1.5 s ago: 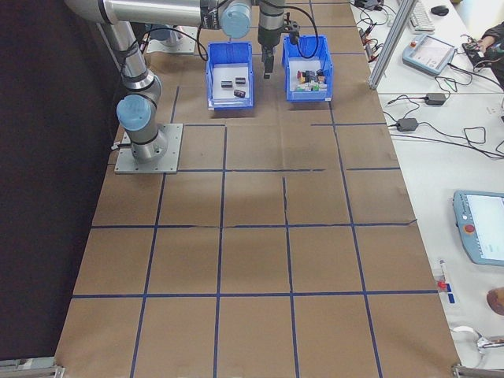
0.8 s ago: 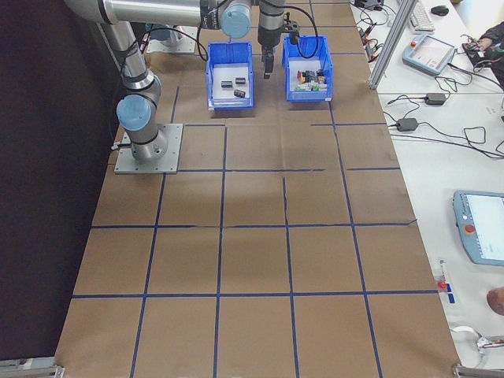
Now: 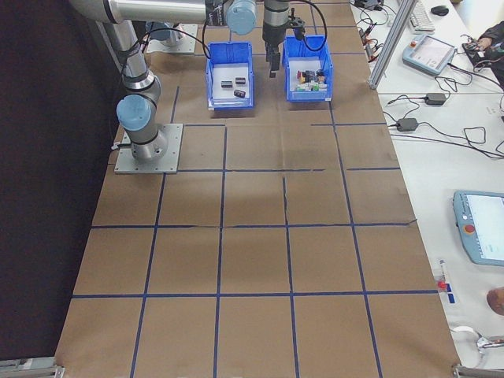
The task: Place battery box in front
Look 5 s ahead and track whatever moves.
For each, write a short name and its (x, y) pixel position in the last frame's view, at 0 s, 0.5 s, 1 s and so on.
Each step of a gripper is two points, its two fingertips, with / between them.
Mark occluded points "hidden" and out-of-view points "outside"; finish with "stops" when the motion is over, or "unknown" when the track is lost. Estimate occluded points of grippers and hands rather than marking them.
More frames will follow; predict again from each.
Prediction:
blue bin with black batteries: (230, 76) (230, 76) (230, 76) (230, 76) (230, 76) (230, 76) (230, 76) (230, 76) (230, 76) (233, 66) (237, 52)
blue bin with colorful buttons: (308, 68) (308, 68) (308, 68) (308, 68) (308, 68) (308, 68) (308, 68) (308, 68) (308, 68) (315, 75) (325, 87)
right gripper: (271, 70)/(272, 78) (279, 54)/(289, 61) (287, 38)/(306, 45) (286, 36)/(307, 40) (281, 38)/(304, 38) (280, 44)/(301, 44) (280, 51)/(298, 51) (280, 58)/(295, 58) (283, 56)/(291, 56) (290, 61)/(295, 61) (297, 72)/(302, 72)
left gripper: outside outside outside outside (205, 29)/(226, 31) (204, 38)/(225, 39) (202, 49)/(224, 49) (201, 59)/(222, 59) (204, 66)/(220, 66) (208, 57)/(221, 57) (214, 41)/(222, 41)

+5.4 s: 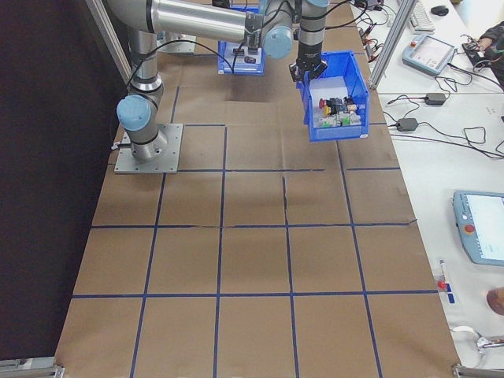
blue bin with black batteries: (241, 41) (265, 37) (288, 32) (307, 43) (321, 68) (322, 73) stops
blue bin with colorful buttons: (334, 96) (317, 110) (299, 124) (286, 131) (276, 131) (269, 124) (261, 115) (256, 106) (252, 98) (248, 89) (246, 85)
right gripper: (304, 81)/(309, 81) (286, 95)/(291, 95) (268, 109)/(273, 109) (255, 117)/(260, 117) (247, 117)/(252, 117) (240, 109)/(245, 109) (233, 100)/(238, 100) (229, 92)/(233, 92) (225, 85)/(230, 85) (222, 77)/(227, 77) (220, 71)/(228, 71)
left gripper: (218, 28)/(223, 28) (242, 24)/(246, 24) (265, 20)/(270, 20) (285, 30)/(289, 30) (299, 54)/(304, 55) (296, 45)/(307, 46) (289, 28)/(307, 31) outside outside outside outside

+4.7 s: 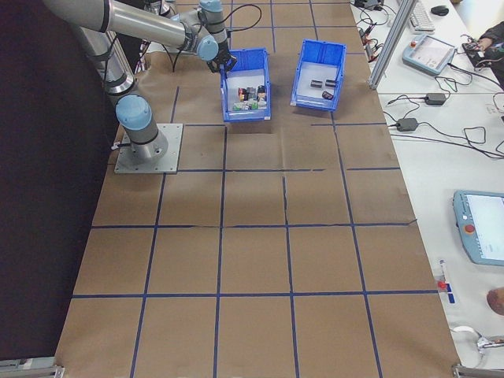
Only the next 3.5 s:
right gripper: (220, 74)/(225, 74) (220, 69)/(231, 69) (220, 65)/(237, 65) (220, 60)/(242, 60) (243, 58)/(265, 63) (264, 61)/(279, 69) (276, 66)/(281, 74) (278, 67)/(278, 74)

